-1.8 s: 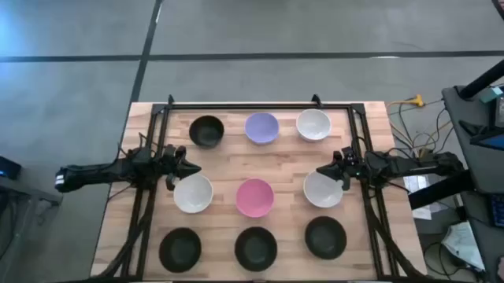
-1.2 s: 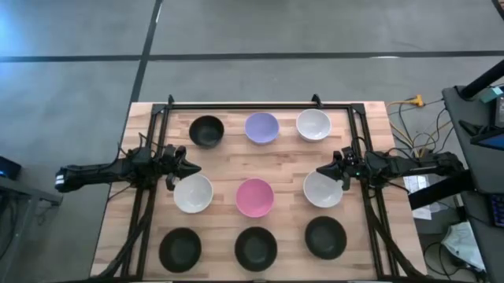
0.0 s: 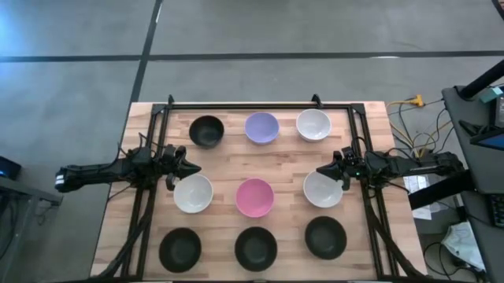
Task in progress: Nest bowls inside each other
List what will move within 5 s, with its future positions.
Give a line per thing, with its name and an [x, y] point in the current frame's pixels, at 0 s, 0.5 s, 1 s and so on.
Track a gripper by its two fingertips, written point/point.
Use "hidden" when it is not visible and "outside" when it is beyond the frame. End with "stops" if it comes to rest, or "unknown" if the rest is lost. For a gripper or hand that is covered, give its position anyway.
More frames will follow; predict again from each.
robot's left gripper: [202, 171]/[202, 171] [202, 171]/[202, 171] [202, 171]/[202, 171] [202, 160]/[202, 160] [178, 123]/[178, 123] [176, 104]/[176, 104] [224, 101]/[224, 101] [221, 129]/[221, 129] [217, 136]/[217, 137] [218, 139]/[218, 139] [222, 141]/[222, 141]
robot's right gripper: [316, 170]/[316, 170] [316, 170]/[316, 170] [317, 163]/[317, 163] [330, 150]/[330, 150] [334, 137]/[334, 137] [367, 124]/[367, 124] [333, 130]/[333, 130] [327, 145]/[327, 145] [337, 176]/[337, 176] [326, 180]/[331, 174] [321, 175]/[325, 168]

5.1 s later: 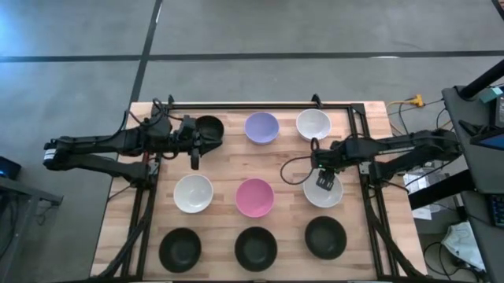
white bowl: [323, 189] [323, 191] [324, 192] [305, 177] [285, 185] [264, 192] [252, 195] [255, 195] [257, 198] stops
robot's left gripper: [223, 142]/[223, 142] [221, 142]/[221, 142] [221, 142]/[221, 142] [221, 142]/[221, 142] [214, 142]/[214, 142] [206, 160]/[206, 160] [203, 159]/[203, 159] [202, 158]/[202, 158] [202, 158]/[202, 159] [203, 159]/[203, 159] [217, 159]/[217, 159]
robot's right gripper: [321, 174]/[324, 166] [321, 179]/[321, 173] [322, 175]/[322, 175] [303, 158]/[303, 158] [275, 169]/[275, 169] [266, 179]/[266, 179] [264, 179]/[264, 179] [264, 180]/[264, 180] [264, 183]/[265, 181] [257, 175]/[260, 169] [281, 161]/[283, 157]

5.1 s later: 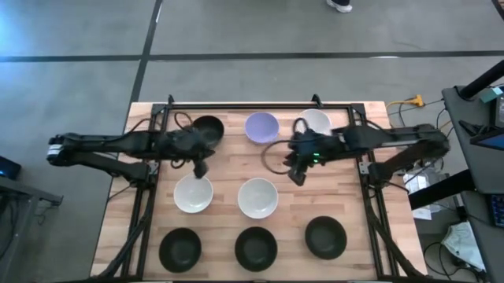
black bowl: [206, 131] [206, 131] [206, 131] [206, 131] [201, 127] [235, 138] [249, 171] [255, 184] [257, 190] [259, 194] [259, 195]
robot's left gripper: [215, 151]/[215, 151] [209, 138]/[212, 143] [212, 141]/[216, 148] [212, 144]/[213, 147] [212, 137]/[212, 137] [232, 155]/[232, 155] [245, 195]/[245, 195] [249, 208]/[249, 208] [249, 209]/[249, 209] [248, 210]/[248, 210] [250, 207]/[247, 213]
robot's right gripper: [283, 162]/[285, 158] [290, 154]/[291, 151] [294, 152]/[294, 150] [294, 153]/[294, 150] [294, 153]/[294, 150] [296, 157]/[296, 155] [310, 155]/[310, 152] [314, 155]/[314, 152] [316, 157]/[316, 155] stops

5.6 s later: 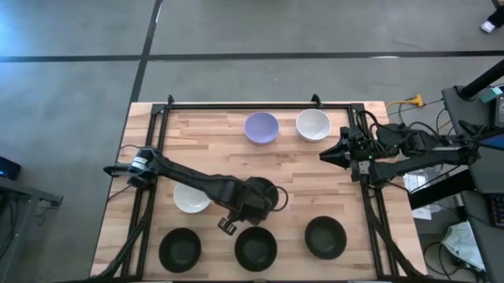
white bowl: [313, 125] [313, 125] [313, 125] [313, 125] [313, 125] [313, 125] [313, 125] [309, 128] [299, 136] [289, 143] [279, 157]
robot's left gripper: [247, 211]/[247, 211] [248, 209]/[248, 209] [249, 199]/[249, 199] [238, 183]/[238, 183] [227, 155]/[227, 155] [215, 145]/[215, 145] [211, 143]/[211, 143] [210, 143]/[210, 143] [209, 142]/[209, 142] [206, 141]/[206, 141] [206, 146]/[206, 146]
robot's right gripper: [319, 158]/[319, 155] [319, 158]/[319, 155] [319, 157]/[319, 155] [314, 159]/[315, 155] [301, 131]/[304, 128] [304, 130]/[310, 124] [302, 137]/[307, 130] [303, 141]/[305, 137] [307, 137]/[307, 137] [298, 146]/[298, 145] [281, 208]/[281, 208]

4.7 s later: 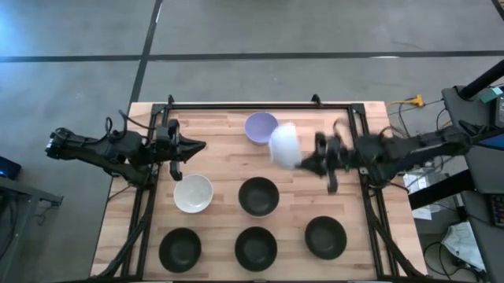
white bowl: [285, 146] [275, 164] [264, 182] [258, 194] stops
black bowl: [325, 237] [325, 237] [325, 237] [325, 237] [325, 237] [325, 237] [325, 237] [325, 237] [325, 238] [326, 240] [310, 229]
robot's left gripper: [206, 143]/[206, 143] [207, 145]/[207, 145] [212, 150]/[212, 150] stops
robot's right gripper: [294, 166]/[294, 166] [271, 215]/[271, 215] [269, 210]/[269, 210] [272, 211]/[271, 211] [270, 211]/[269, 208] [267, 213]/[267, 212] [268, 214]/[268, 214] [300, 204]/[300, 204] [312, 219]/[309, 211] [313, 227]/[310, 221] [312, 220]/[312, 220]

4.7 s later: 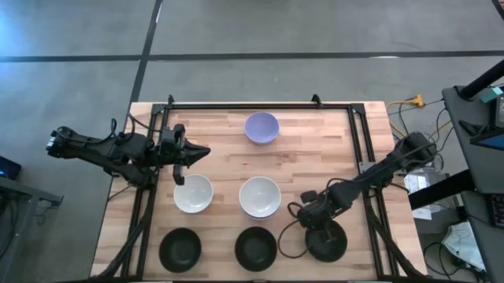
black bowl: [326, 241] [299, 221] [272, 201] [261, 194] stops
robot's left gripper: [210, 149]/[210, 149] [210, 149]/[210, 149] [210, 148]/[210, 148] [207, 147]/[207, 147] [206, 146]/[206, 146] [206, 146]/[206, 146] [206, 146]/[206, 146] [206, 146]/[206, 146] [206, 146]/[206, 146] [204, 160]/[204, 160] [196, 170]/[196, 172]
robot's right gripper: [310, 227]/[310, 225] [309, 215]/[309, 215] [265, 180]/[265, 179] [268, 181]/[268, 181] [267, 181]/[267, 180] [266, 183]/[268, 178] [266, 180]/[270, 173] [268, 175]/[268, 175] [271, 177]/[271, 177] [270, 170]/[270, 170] [290, 141]/[290, 141]

